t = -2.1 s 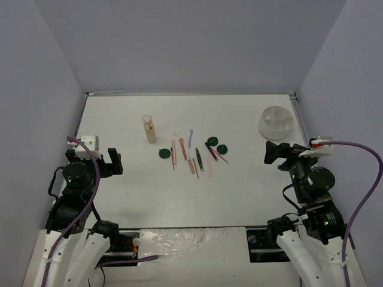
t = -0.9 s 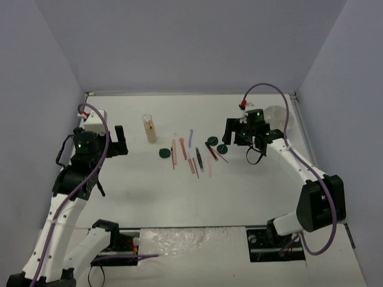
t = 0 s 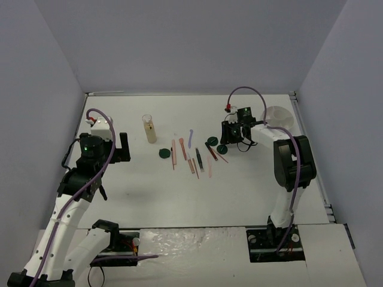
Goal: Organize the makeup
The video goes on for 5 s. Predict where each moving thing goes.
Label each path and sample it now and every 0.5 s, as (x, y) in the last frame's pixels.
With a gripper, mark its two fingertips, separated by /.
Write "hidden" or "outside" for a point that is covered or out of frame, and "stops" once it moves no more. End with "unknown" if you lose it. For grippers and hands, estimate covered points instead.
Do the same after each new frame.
robot's right gripper: (222, 142)/(227, 142) (221, 145)/(226, 144) (223, 146)/(224, 146) (233, 138)/(234, 138) (267, 106)/(269, 106) (270, 106)/(271, 106) (270, 102)/(271, 102) (271, 107)/(272, 107) (270, 109)/(271, 109) (268, 109)/(270, 109) (260, 110)/(268, 108)

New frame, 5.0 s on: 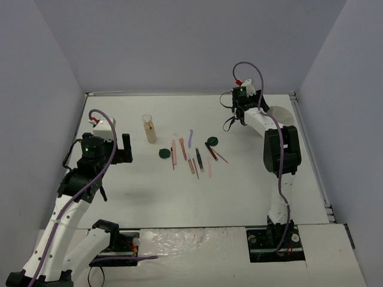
robot's right gripper: (260, 110)/(268, 108) (224, 108)/(237, 105) (210, 136)/(218, 134) (211, 139)/(218, 137) (213, 140)/(215, 139) (220, 135)/(221, 135) (262, 94)/(263, 94) (269, 100)/(270, 100) (270, 106)/(271, 105) (269, 108)/(270, 108) (262, 110)/(268, 109)

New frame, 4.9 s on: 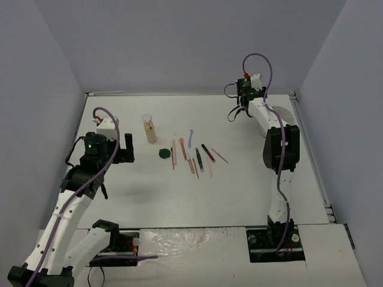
dark green round powder puff: (165, 154) (165, 154) (165, 154) (165, 154) (165, 154) (166, 154) (167, 154) (167, 154) (169, 154) (178, 144) (182, 145)
robot's left gripper: (107, 146)/(132, 148) (111, 148)/(135, 149) (133, 155)/(151, 152) (145, 156)/(155, 153) (151, 154)/(160, 151) (157, 152)/(163, 150) (161, 153)/(163, 153) (161, 154)/(161, 154) (165, 149)/(166, 149) (175, 136)/(176, 136) (178, 140)/(178, 141)
robot's right gripper: (263, 109)/(269, 108) (252, 101)/(271, 102) (244, 120)/(265, 120) (239, 129)/(260, 127) (238, 131)/(258, 128) (237, 132)/(257, 129) (236, 133)/(256, 130) (232, 136)/(251, 131) (213, 142)/(226, 134) (190, 148)/(198, 139) (183, 145)/(188, 138)

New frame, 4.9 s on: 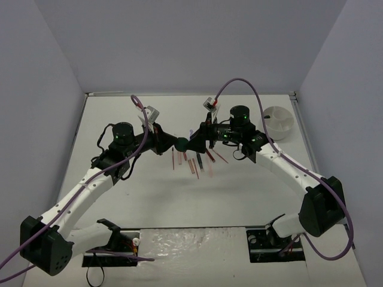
dark green round powder puff: (181, 145) (182, 144) (192, 137) hidden hidden hidden hidden (266, 114) stops
robot's left gripper: (177, 139)/(178, 139) (178, 141)/(179, 141) (165, 135)/(178, 141) (109, 130)/(135, 128) (93, 136)/(118, 132) (94, 136)/(119, 132) (97, 136)/(122, 132) (102, 135)/(127, 133) (105, 136)/(129, 134) stops
robot's right gripper: (184, 146)/(190, 138) (183, 145)/(185, 142) (192, 136)/(193, 136) (252, 104)/(253, 104) (269, 104)/(270, 104) (266, 109)/(270, 110) (259, 101)/(270, 104) (207, 133)/(219, 129) (211, 148)/(219, 145) (216, 154)/(221, 151) (218, 153)/(219, 152)

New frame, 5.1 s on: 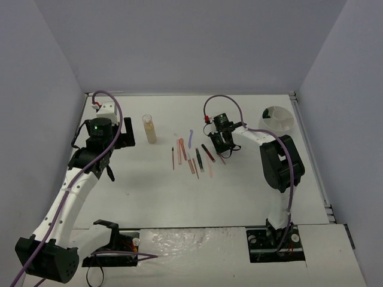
thin pink makeup brush: (220, 156) hidden hidden hidden hidden hidden hidden (287, 124) stops
robot's right gripper: (218, 153)/(219, 152) (254, 115)/(256, 115) (298, 99)/(299, 99) (297, 105)/(299, 106) (294, 113)/(295, 114) (288, 113)/(296, 117) (252, 104)/(262, 105) (202, 144)/(211, 142) (193, 161)/(197, 160) (194, 165)/(198, 164) (194, 164)/(197, 163)

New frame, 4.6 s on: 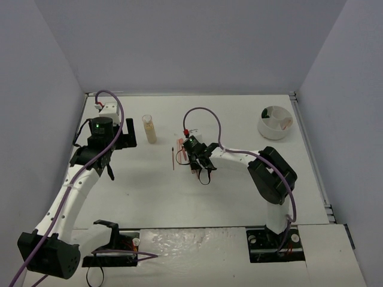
thin pink makeup brush: (196, 169) hidden hidden hidden hidden hidden hidden hidden (287, 123) hidden (287, 121)
robot's left gripper: (109, 137)/(133, 136) (109, 137)/(133, 136) (109, 138)/(133, 136) (109, 138)/(133, 136) (109, 139)/(133, 137) (109, 139)/(133, 138) (109, 140)/(133, 139) (112, 141)/(135, 139) (144, 150)/(166, 150) (162, 157)/(174, 157) (168, 160)/(176, 160)
robot's right gripper: (194, 165)/(198, 164) (194, 163)/(196, 163) (191, 155)/(193, 154) (260, 101)/(261, 102) (305, 102)/(307, 103) (296, 108)/(297, 108) (289, 113)/(293, 115) (290, 99)/(306, 108) (279, 107)/(298, 118) (261, 121)/(281, 130) (259, 125)/(280, 132)

